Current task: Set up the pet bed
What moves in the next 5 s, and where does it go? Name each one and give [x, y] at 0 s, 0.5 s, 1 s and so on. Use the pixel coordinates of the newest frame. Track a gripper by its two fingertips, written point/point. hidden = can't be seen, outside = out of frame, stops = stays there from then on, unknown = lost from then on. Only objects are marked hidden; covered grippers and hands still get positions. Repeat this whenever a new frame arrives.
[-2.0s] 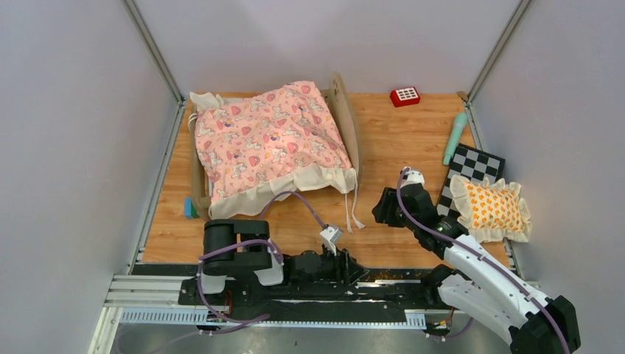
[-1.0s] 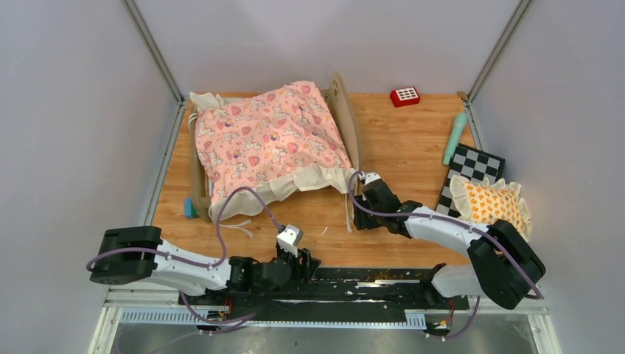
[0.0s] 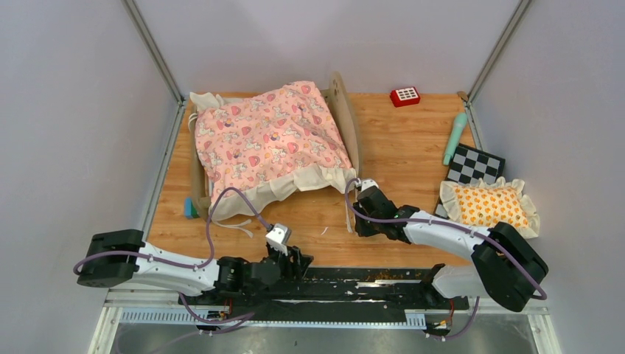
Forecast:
robot's left gripper: [298, 248]/[313, 255] [297, 248]/[312, 255] [296, 247]/[311, 254] [289, 242]/[310, 251] [281, 241]/[304, 248] [279, 240]/[303, 248] stops
robot's right gripper: [356, 229]/[360, 228] [354, 228]/[359, 227] [362, 227]/[363, 227] [362, 223]/[362, 223] [364, 231]/[364, 231] [361, 228]/[373, 229] [346, 227]/[355, 226] [341, 228]/[349, 226] [347, 227]/[348, 227] [354, 209]/[355, 209] [364, 206]/[367, 203]

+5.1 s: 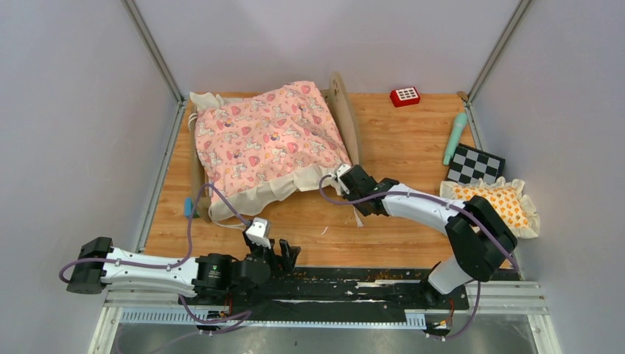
robot's left gripper: [275, 239]/[299, 246] [275, 239]/[299, 246] [281, 237]/[304, 247] [287, 238]/[311, 250] [288, 238]/[311, 250] [285, 238]/[308, 249] [284, 237]/[307, 248] [283, 238]/[305, 249] [282, 240]/[304, 252] [279, 240]/[301, 252] [282, 230]/[305, 245]
robot's right gripper: [365, 207]/[368, 203] [367, 203]/[377, 196] [355, 221]/[363, 218] [352, 226]/[362, 223] [346, 226]/[357, 223] [327, 227]/[338, 220] [341, 226]/[345, 211] [347, 233]/[343, 220] [345, 230]/[340, 220] [345, 222]/[344, 221] [341, 215]/[341, 214]

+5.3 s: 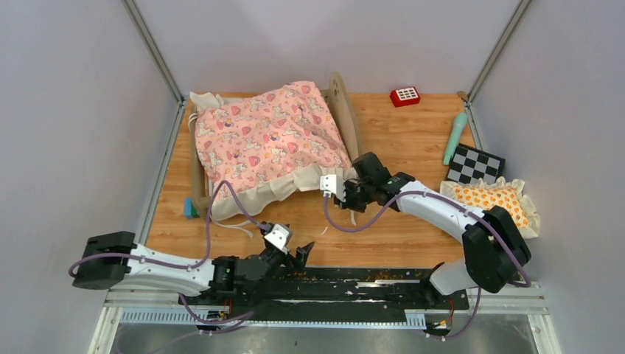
robot's left gripper: [290, 224]/[313, 240] [320, 211]/[343, 227] [328, 201]/[347, 215] [332, 204]/[348, 216] [337, 200]/[349, 209] [345, 199]/[350, 203] stops
robot's right gripper: [340, 206]/[340, 206] [337, 201]/[337, 200] [340, 201]/[340, 200] [338, 198]/[338, 198] [337, 197]/[338, 197] [339, 200]/[339, 199] [339, 200]/[342, 197] [353, 198]/[363, 195] [349, 194]/[358, 196] [347, 194]/[353, 196] [345, 193]/[346, 193]

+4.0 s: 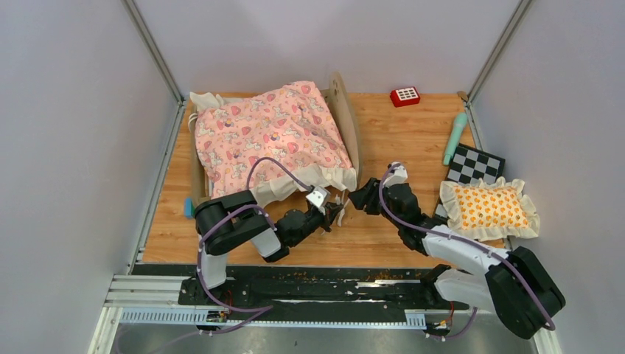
robot's left gripper: [343, 204]/[343, 204] [343, 206]/[343, 206] [345, 203]/[345, 203] [347, 197]/[347, 197] [354, 195]/[354, 195] [360, 196]/[360, 196] [361, 200]/[361, 200] [364, 200]/[364, 200] [365, 205]/[365, 205] stops
robot's right gripper: [349, 194]/[359, 196] [347, 194]/[353, 196] [345, 193]/[345, 193] [354, 194]/[355, 194] [359, 195]/[360, 195] [360, 198]/[361, 198] [362, 200]/[363, 200] [364, 200]/[365, 200] [362, 206]/[363, 206] [362, 206]/[363, 206] [363, 198]/[368, 195]

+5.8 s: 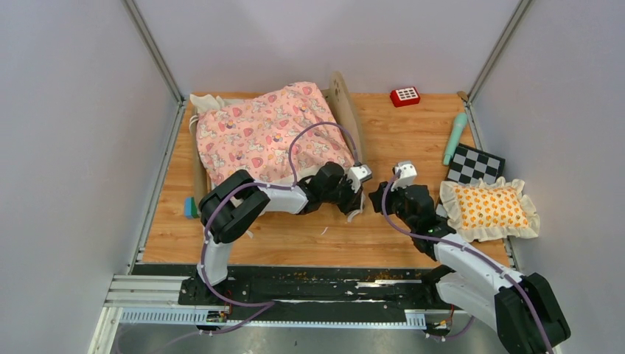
robot's right gripper: [369, 194]/[378, 192] [380, 184]/[387, 181] [376, 188]/[381, 185] [363, 199]/[367, 196] [369, 196]/[375, 194] [368, 201]/[373, 199] [365, 201]/[370, 199] [365, 197]/[365, 197] [374, 194]/[374, 194] [379, 194]/[379, 194] [380, 194]/[380, 194]

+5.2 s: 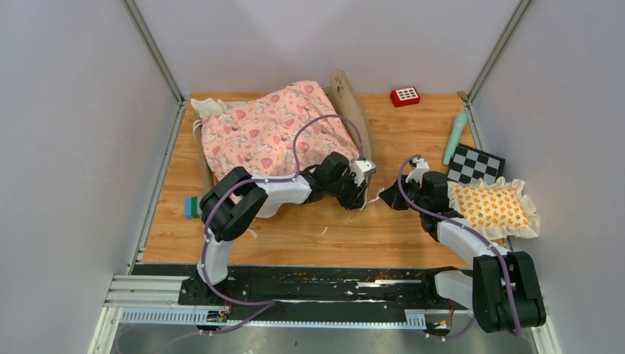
robot's left gripper: [361, 201]/[364, 206] [357, 196]/[362, 201] [359, 194]/[364, 199] [356, 195]/[361, 202] [356, 193]/[361, 201] [358, 199]/[359, 201] [349, 209]/[349, 209] [338, 210]/[338, 210] [329, 179]/[329, 179] [321, 178]/[321, 178] [316, 182]/[316, 182]
robot's right gripper: [380, 194]/[380, 194] [380, 194]/[380, 194] [380, 194]/[381, 194] [380, 195]/[380, 195] [380, 194]/[381, 194] [380, 194]/[380, 194] [382, 190]/[383, 190] [390, 168]/[390, 168] [401, 167]/[401, 167] [418, 164]/[419, 164] [424, 165]/[424, 165]

